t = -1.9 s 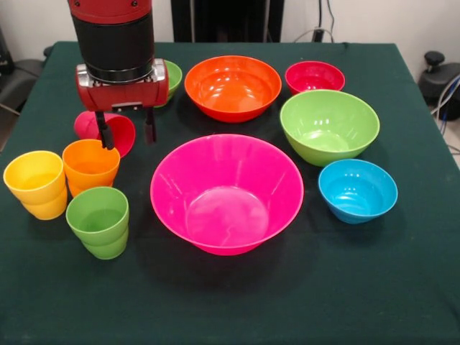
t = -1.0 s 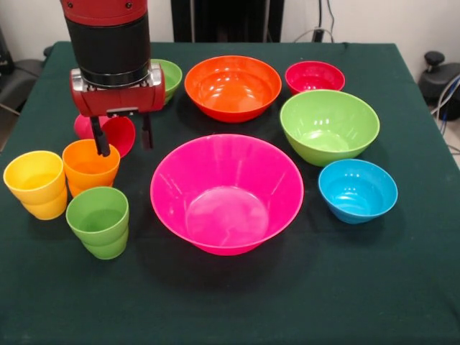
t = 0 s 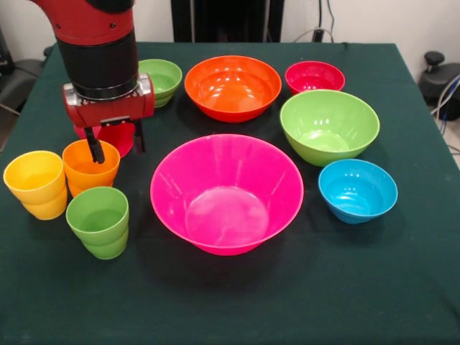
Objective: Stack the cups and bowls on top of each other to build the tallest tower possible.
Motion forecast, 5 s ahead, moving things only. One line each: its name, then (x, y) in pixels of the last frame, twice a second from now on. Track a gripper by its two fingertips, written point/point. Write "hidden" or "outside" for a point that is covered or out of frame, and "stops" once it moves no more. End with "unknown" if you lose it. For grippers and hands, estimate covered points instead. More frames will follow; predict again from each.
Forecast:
orange cup: (91, 170) (91, 170) (91, 170) (91, 170) (91, 170) (97, 165) (101, 162) (92, 164) (72, 166) (63, 167) (78, 164)
yellow cup: (37, 184) (37, 184) (37, 184) (37, 184) (37, 184) (37, 184) (37, 184) (37, 184) (25, 190) (3, 220) (3, 221)
red cup: (106, 133) (106, 133) (106, 133) (106, 133) (106, 133) (106, 133) (98, 137) (96, 138) stops
robot gripper: (99, 162)/(141, 152) (78, 153)/(120, 144) (81, 152)/(122, 145) (87, 154)/(127, 146) (95, 157)/(134, 148) (112, 163)/(149, 155) (106, 170)/(144, 162) (90, 167)/(129, 160) (80, 162)/(105, 158) (80, 157)/(95, 156) (93, 155)/(109, 153)

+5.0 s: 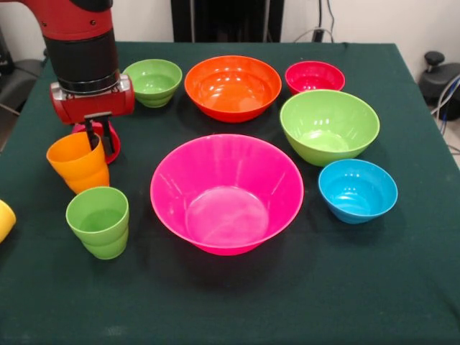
orange cup: (79, 164) (92, 136) (105, 97) (126, 69) (165, 51) (183, 48) (189, 48) (206, 47) (230, 48) (243, 54) (245, 53)
robot gripper: (95, 155)/(110, 153) (108, 126)/(123, 124) (122, 86)/(136, 85) (144, 58)/(158, 59) (183, 40)/(196, 42) (201, 37)/(214, 40) (206, 38)/(218, 42) (223, 38)/(235, 42) (246, 39)/(259, 42) (259, 45)/(272, 48) (261, 45)/(274, 47)

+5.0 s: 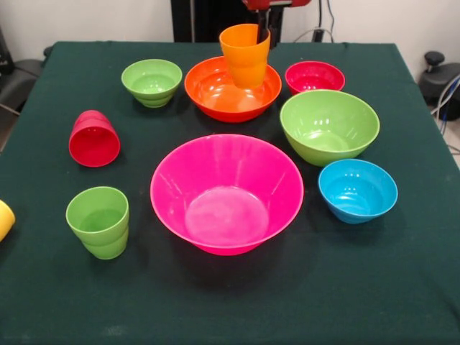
orange cup: (245, 55) (244, 40) (237, 20) (239, 21) (249, 23) (251, 32) (250, 43) (248, 55) (262, 75) (268, 84) (268, 77)
robot gripper: (261, 47)/(274, 48) (259, 32)/(272, 33) (251, 12)/(263, 14) (252, 13)/(264, 15) (262, 17)/(274, 19) (264, 26)/(277, 28) (264, 36)/(276, 39) (261, 49)/(274, 50) (276, 68)/(289, 69) (283, 77)/(296, 78) (283, 71)/(296, 73)

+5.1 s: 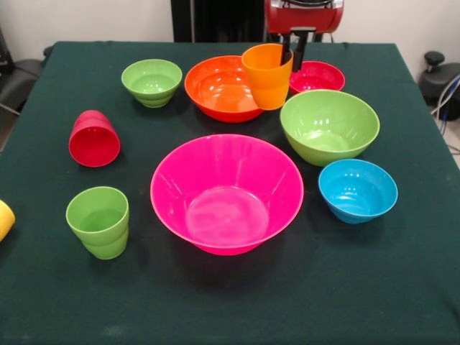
orange cup: (267, 75) (262, 87) (258, 105) (253, 120) (247, 132) (237, 137) (232, 143) (233, 154) (236, 161) (235, 161) (232, 161)
robot gripper: (282, 70)/(296, 71) (280, 81)/(293, 83) (275, 100)/(290, 102) (271, 116)/(285, 117) (264, 127)/(278, 129) (254, 133)/(269, 135) (249, 139)/(263, 142) (250, 150)/(264, 152) (252, 157)/(266, 158) (251, 157)/(265, 158) (248, 157)/(262, 159)

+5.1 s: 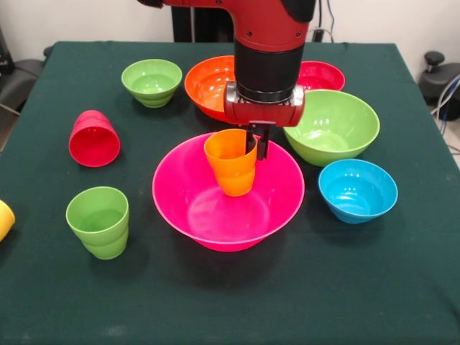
orange cup: (231, 161) (230, 171) (228, 174) (222, 175) (218, 175) (221, 175) (224, 175) (224, 175) (228, 177) stops
robot gripper: (247, 157)/(262, 160) (246, 167)/(260, 169) (245, 170)/(258, 173) (239, 171)/(252, 173) (235, 171)/(249, 173) (238, 171)/(251, 173) (240, 171)/(254, 173) (239, 171)/(255, 173) (234, 172)/(261, 174) (229, 170)/(268, 172) (233, 150)/(272, 152)

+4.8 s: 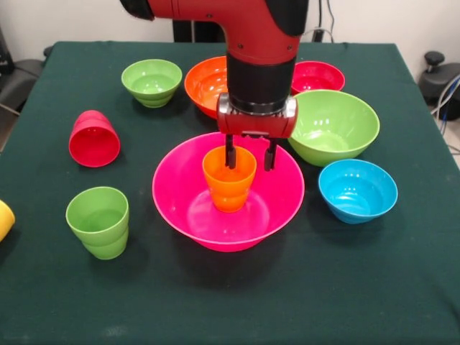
robot gripper: (230, 167)/(269, 170) (237, 123)/(276, 127) (229, 113)/(269, 117) (229, 107)/(267, 114) (243, 101)/(279, 112) (233, 105)/(268, 117) (215, 108)/(250, 121) (211, 111)/(247, 124) (218, 115)/(255, 128) (224, 114)/(260, 128) (233, 112)/(267, 126)

